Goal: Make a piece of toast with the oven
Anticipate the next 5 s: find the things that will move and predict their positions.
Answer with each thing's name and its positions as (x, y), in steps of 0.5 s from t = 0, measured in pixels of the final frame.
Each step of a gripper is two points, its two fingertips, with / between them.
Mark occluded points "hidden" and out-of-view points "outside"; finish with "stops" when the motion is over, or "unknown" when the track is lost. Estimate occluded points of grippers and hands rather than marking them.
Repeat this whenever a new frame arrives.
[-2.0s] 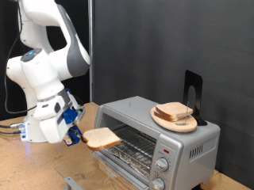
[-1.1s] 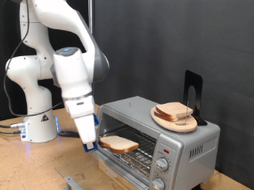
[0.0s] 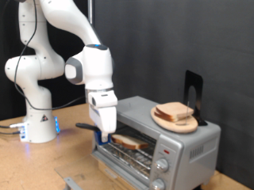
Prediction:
slice of bread: (130, 142) (124, 142) (120, 142) (124, 141) (131, 139) (130, 139) (126, 140) (126, 140) (132, 140) (138, 139) (139, 139)
spatula with blue grip block: (105, 135) (96, 135) (91, 135) (96, 133) (103, 133) (99, 134) (89, 135) (84, 135) (90, 135) (99, 133) (97, 131)
gripper: (104, 139)/(101, 135) (95, 141)/(92, 137) (89, 139)/(86, 136) (93, 138)/(90, 134) (100, 136)/(98, 133) (99, 137)/(96, 134) (86, 140)/(83, 136) (81, 140)/(78, 136) (86, 140)/(85, 135) (100, 138)/(97, 134) (98, 138)/(95, 134)

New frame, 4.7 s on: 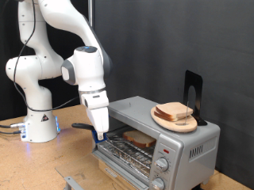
spatula with blue grip block: (102, 133) (94, 129) (85, 126) (76, 122) (82, 110) (91, 98) (115, 88) (126, 88) (133, 91) (140, 94) (137, 97)
gripper: (100, 138)/(98, 134) (92, 137)/(89, 132) (74, 131)/(74, 126) (72, 127)/(73, 122) (72, 109)/(74, 104) (88, 103)/(88, 97) (112, 93)/(112, 88) (131, 87)/(130, 83) (138, 95)/(137, 91) (136, 97)/(135, 93) (134, 99)/(133, 95)

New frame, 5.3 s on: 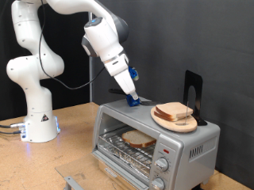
gripper: (136, 98)/(134, 90) (134, 89)/(131, 82) (127, 89)/(125, 81) (102, 87)/(102, 78) (88, 86)/(90, 77) (70, 96)/(75, 85) (54, 113)/(61, 100) (47, 125)/(55, 112) (48, 126)/(56, 111) (41, 125)/(51, 106) (33, 124)/(44, 103)

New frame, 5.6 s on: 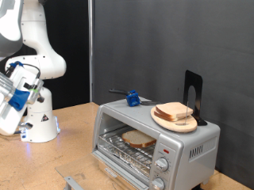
glass oven door with gray handle: (98, 179) (98, 179) (98, 179) (98, 179) (98, 179) (98, 179) (99, 176) (101, 171) (104, 165) (108, 159) (116, 150)
gripper: (31, 126)/(41, 104) (23, 129)/(32, 105) (12, 153)/(23, 128) (12, 173)/(24, 148) (31, 183)/(44, 159) (49, 180)/(60, 158) (60, 170)/(69, 148) (62, 151)/(69, 128) (64, 148)/(70, 125) (77, 143)/(82, 119) (89, 133)/(92, 110)

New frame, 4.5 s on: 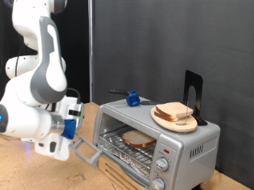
glass oven door with gray handle: (108, 159) (116, 150) (123, 145) (126, 143) stops
gripper: (77, 143)/(82, 119) (89, 133)/(92, 110) (102, 121)/(103, 99) (106, 116)/(109, 95) (97, 112)/(100, 90) (92, 110)/(95, 88) (85, 116)/(90, 91) (88, 122)/(93, 97) (98, 135)/(104, 107) (103, 143)/(109, 114) (108, 170)/(116, 140)

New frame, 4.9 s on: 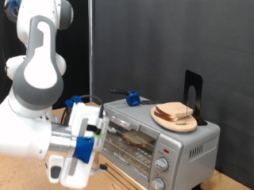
gripper: (106, 165)/(114, 136) (113, 179)/(120, 148) outside/(128, 166) outside/(134, 175) outside/(140, 179) outside/(153, 177) outside/(160, 176) outside/(161, 178) outside/(160, 184) (159, 188)/(159, 184) (159, 188)/(159, 184)

